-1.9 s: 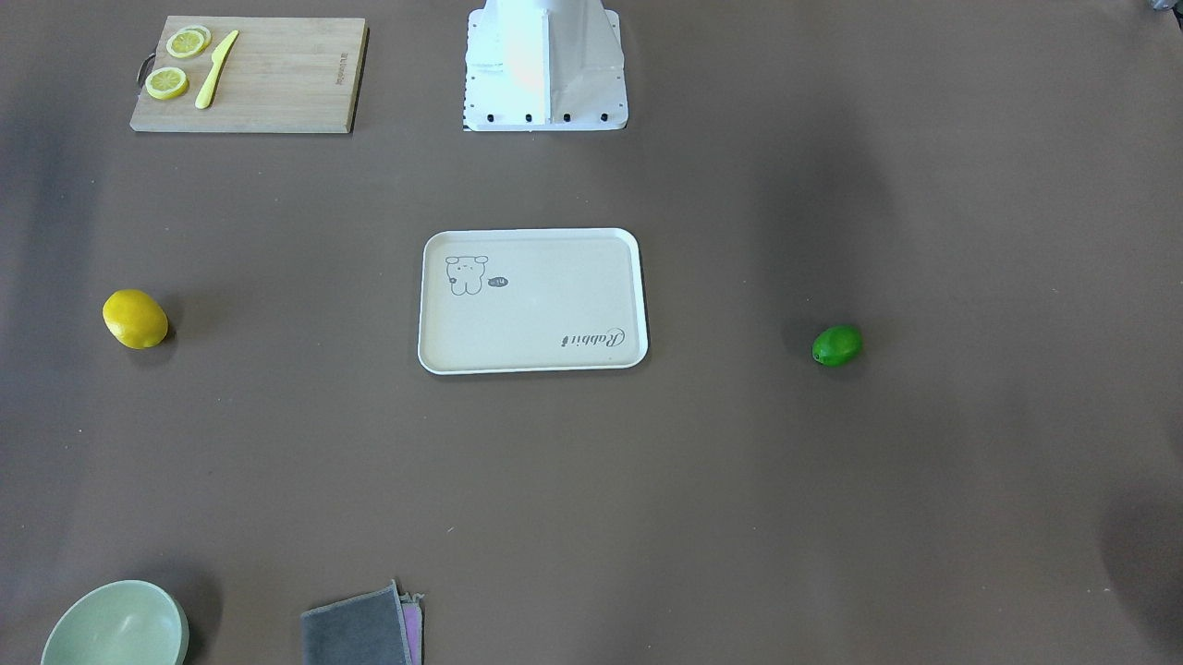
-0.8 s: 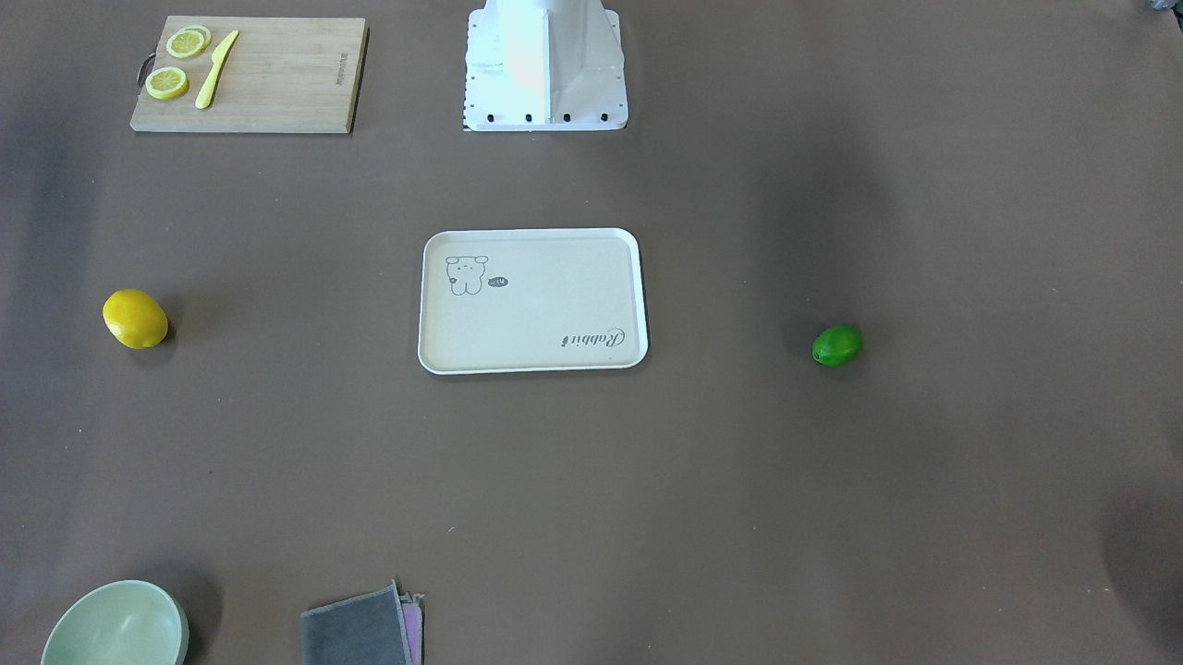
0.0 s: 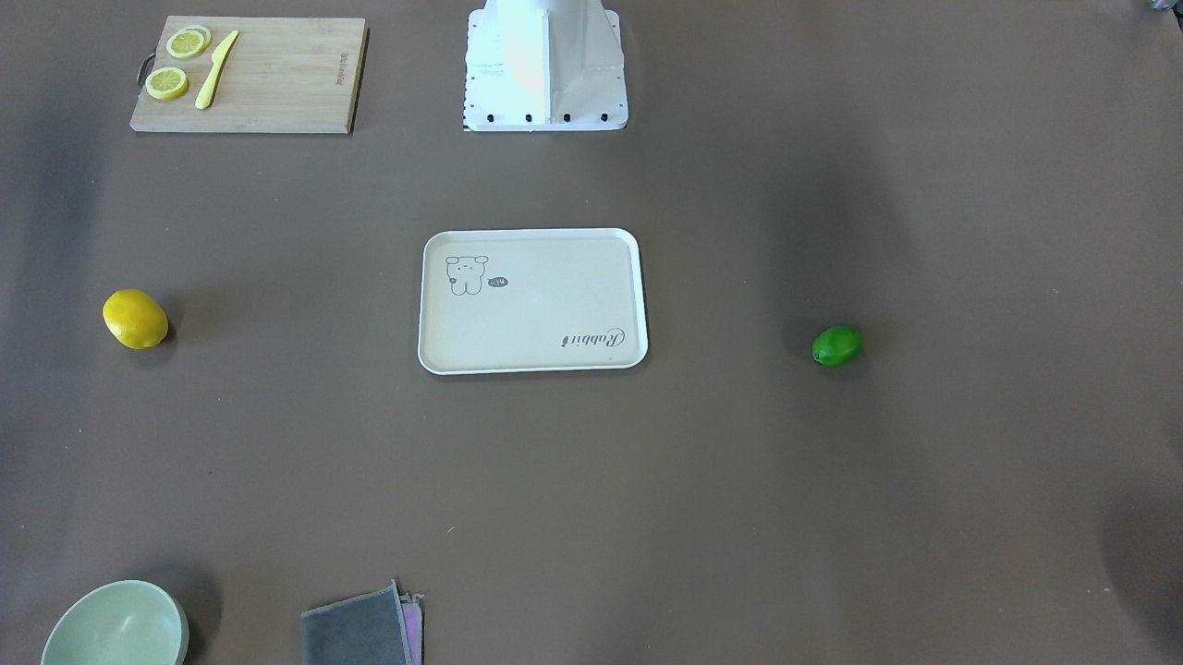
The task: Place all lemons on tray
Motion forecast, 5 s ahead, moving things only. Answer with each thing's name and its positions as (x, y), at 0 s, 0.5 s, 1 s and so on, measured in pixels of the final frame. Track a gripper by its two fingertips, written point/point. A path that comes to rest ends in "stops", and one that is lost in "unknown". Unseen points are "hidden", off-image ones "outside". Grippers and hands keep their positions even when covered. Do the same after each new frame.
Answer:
green lime: (837, 345) (837, 345) (837, 345) (837, 345) (837, 345) (835, 346) (832, 347) (809, 342) (704, 317) (623, 299) (599, 299)
robot's left gripper: outside outside (1174, 304)/(1099, 261) (1020, 322)/(960, 277) (899, 347)/(842, 308) (872, 371)/(819, 332) (859, 368)/(813, 333) (830, 361)/(802, 342) (719, 337)/(689, 321) (621, 310)/(591, 298) (612, 297)/(556, 274)
robot's right gripper: outside outside (2, 281)/outside (48, 276)/outside stops

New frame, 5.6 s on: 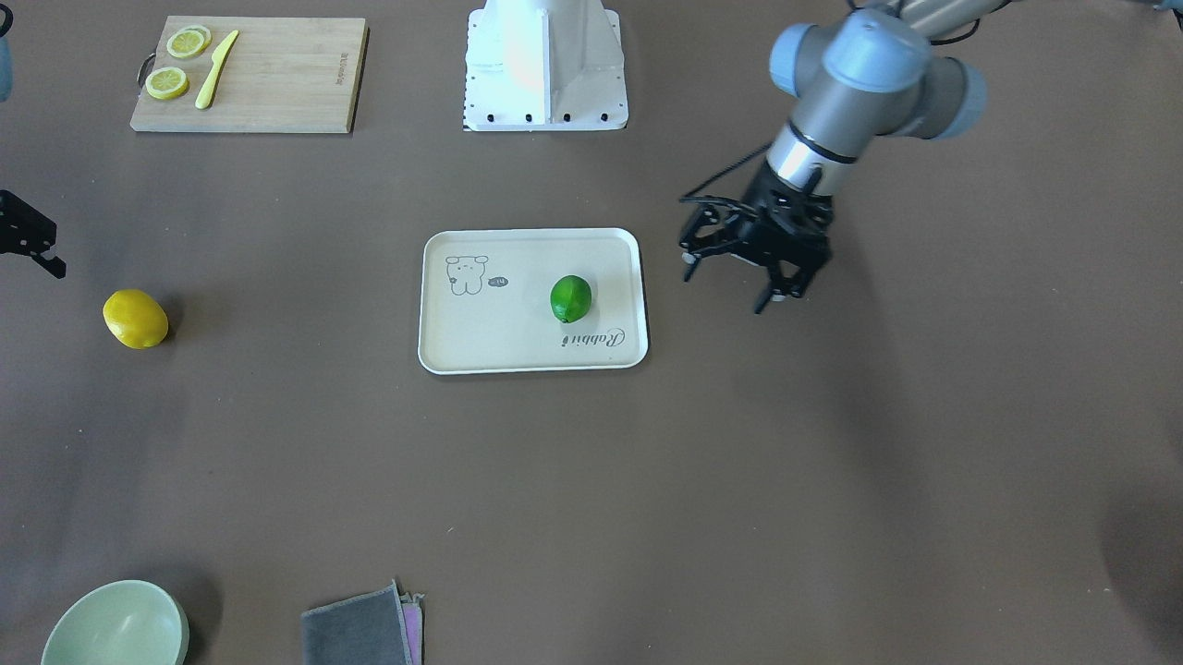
yellow lemon: (135, 318) (135, 318) (135, 318) (149, 316) (174, 312) (270, 309) (372, 305) (475, 301) (487, 315) (490, 325) (490, 325)
robot's left gripper: (791, 318)/(726, 287) (938, 339)/(870, 300) (946, 339)/(877, 300) (942, 339)/(874, 300) (941, 340)/(873, 301) (942, 340)/(874, 301) (938, 341)/(871, 301) (936, 341)/(869, 301) (958, 343)/(890, 307) (1033, 332)/(963, 295) outside/(1126, 248)
robot's right gripper: (60, 273)/outside (113, 275)/(36, 303) (148, 284)/(76, 310) (172, 302)/(109, 328) (193, 303)/(146, 324) (331, 300)/(285, 314) (460, 303)/(416, 310) (504, 307)/(459, 313) (491, 321)/(424, 331) (365, 351)/(293, 367) (162, 365)/(75, 384)

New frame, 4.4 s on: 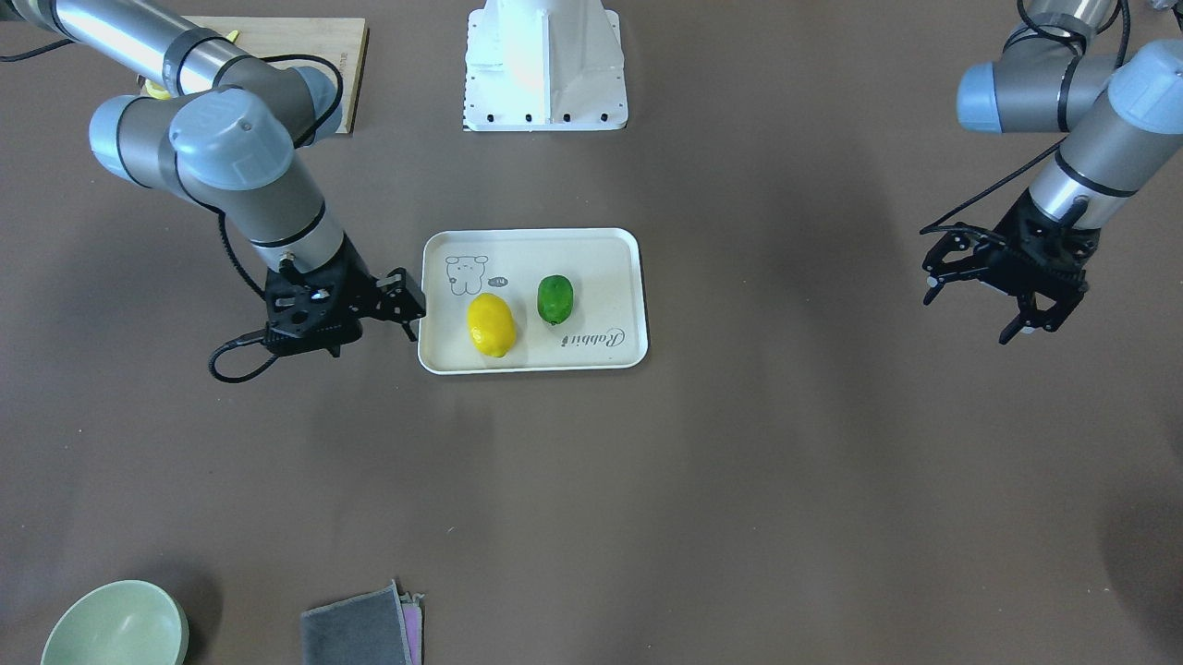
robot's left gripper: (1001, 338)/(931, 302) (1148, 302)/(1073, 263) outside outside outside outside outside stops
robot's right gripper: (409, 344)/(339, 357) (231, 365)/(150, 383) outside outside outside outside outside outside outside outside outside

